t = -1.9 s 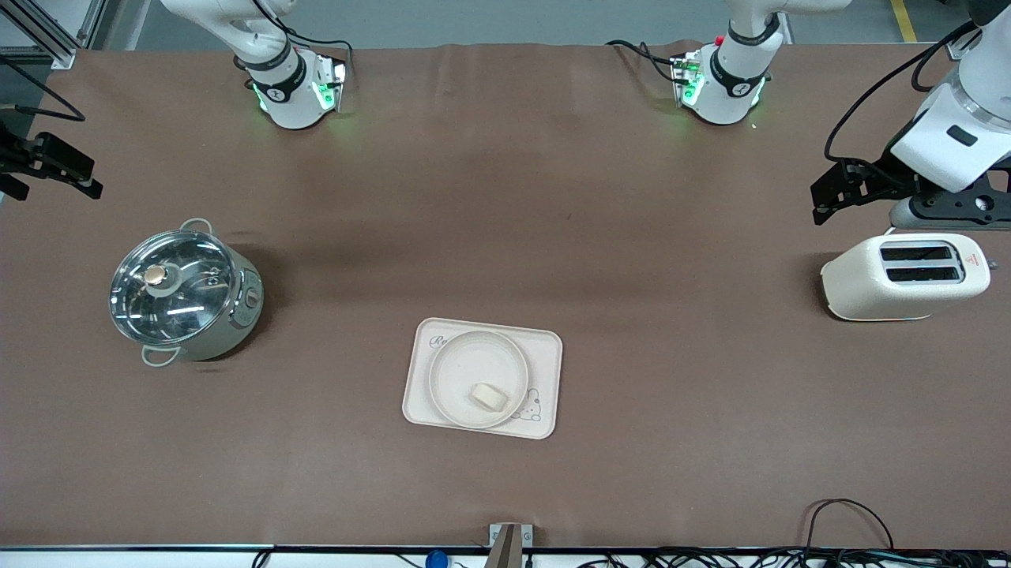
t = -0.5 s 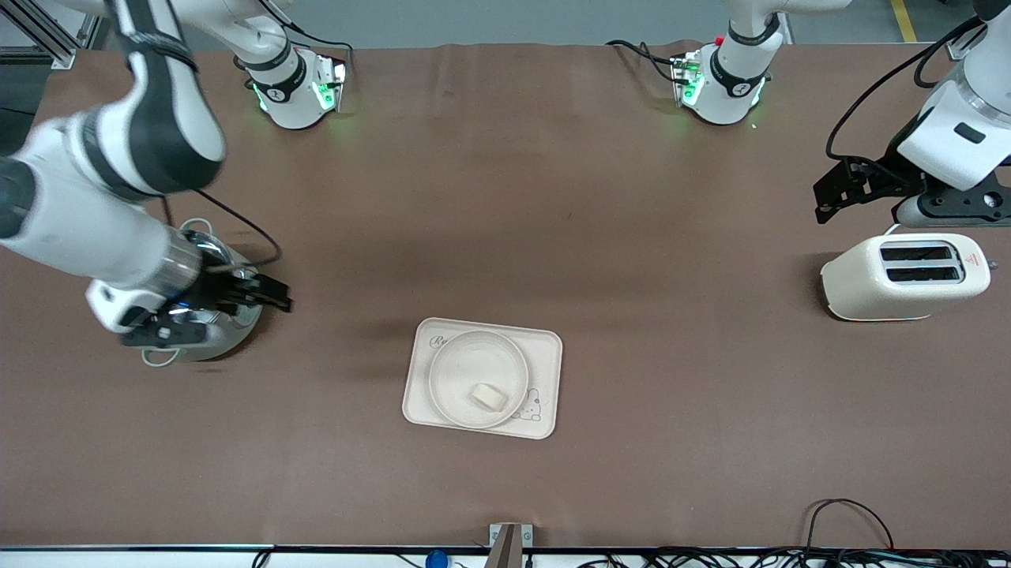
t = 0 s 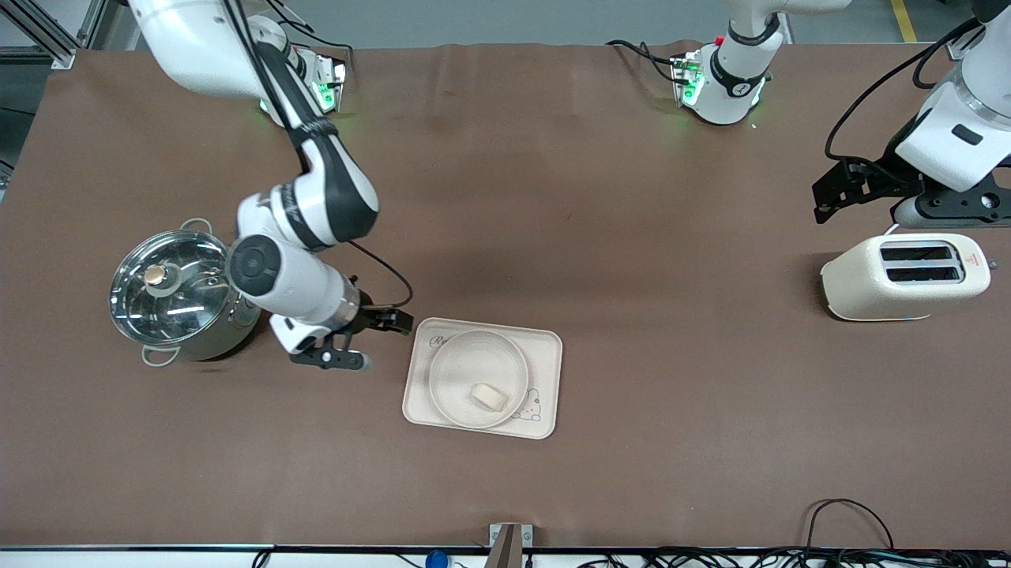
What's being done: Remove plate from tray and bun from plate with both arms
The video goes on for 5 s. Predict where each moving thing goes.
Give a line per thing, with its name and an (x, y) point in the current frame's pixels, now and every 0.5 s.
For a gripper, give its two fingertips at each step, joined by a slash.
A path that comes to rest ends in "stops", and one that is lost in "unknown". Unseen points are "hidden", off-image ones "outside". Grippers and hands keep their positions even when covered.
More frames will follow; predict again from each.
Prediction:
round white plate: (479, 379) (479, 379) (479, 379) (475, 380) (477, 384) (490, 360) (499, 301) (501, 268) (509, 259) stops
small white bun: (488, 398) (488, 398) (488, 398) (485, 398) (485, 403) (497, 380) (505, 323) (508, 287) (520, 277) stops
robot's left gripper: (819, 219)/(890, 219) (819, 220)/(890, 219) (819, 220)/(889, 219) (819, 220)/(889, 219) (819, 220)/(890, 219) (819, 220)/(890, 219) (819, 220)/(889, 219) (812, 213)/(881, 212) (704, 222)/(764, 218) (584, 277)/(634, 270) (534, 284)/(579, 276)
robot's right gripper: (360, 326)/(404, 330) (412, 332)/(452, 338) (421, 362)/(458, 373) (420, 377)/(437, 381) (431, 380)/(432, 380) (444, 364)/(446, 364) (451, 301)/(453, 301) (453, 267)/(454, 267) (466, 262)/(469, 262) (445, 255)/(470, 256) (313, 246)/(360, 252)

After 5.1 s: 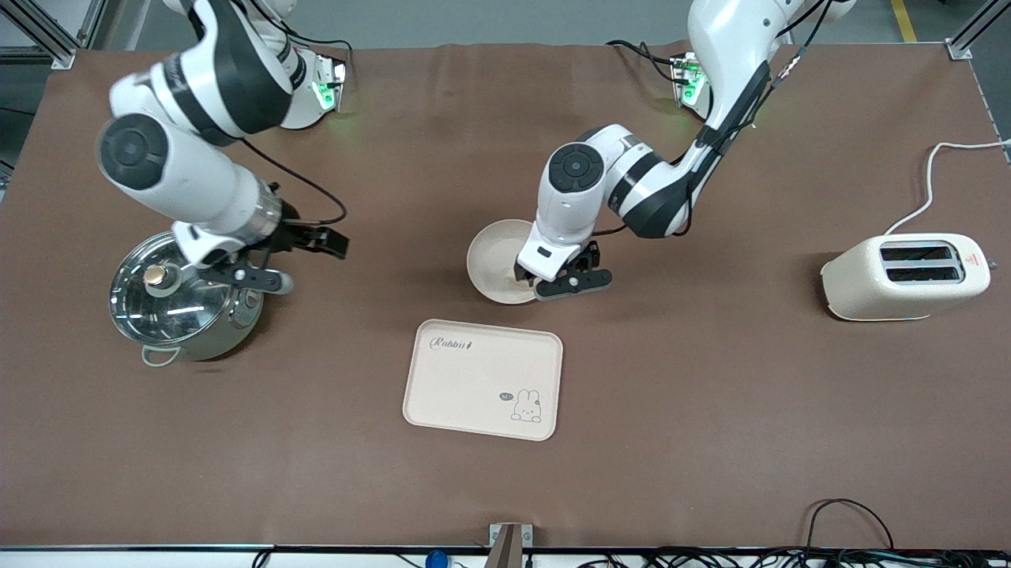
small white bun: (521, 279) hidden hidden hidden hidden (680, 306) (704, 328) stops
robot's left gripper: (530, 283)/(574, 275) (499, 282)/(540, 273) (507, 288)/(544, 279) (518, 286)/(529, 282) (548, 285)/(551, 284) (687, 320)/(691, 319) (711, 338)/(721, 338) (700, 336)/(740, 337) (727, 302)/(785, 301) (791, 265)/(855, 263) (834, 220)/(904, 218)
robot's right gripper: (293, 246)/(342, 253) (199, 239)/(255, 243) (49, 205)/(112, 205) (33, 198)/(100, 198) (38, 201)/(103, 202) (40, 202)/(105, 202) (50, 204)/(116, 202) stops

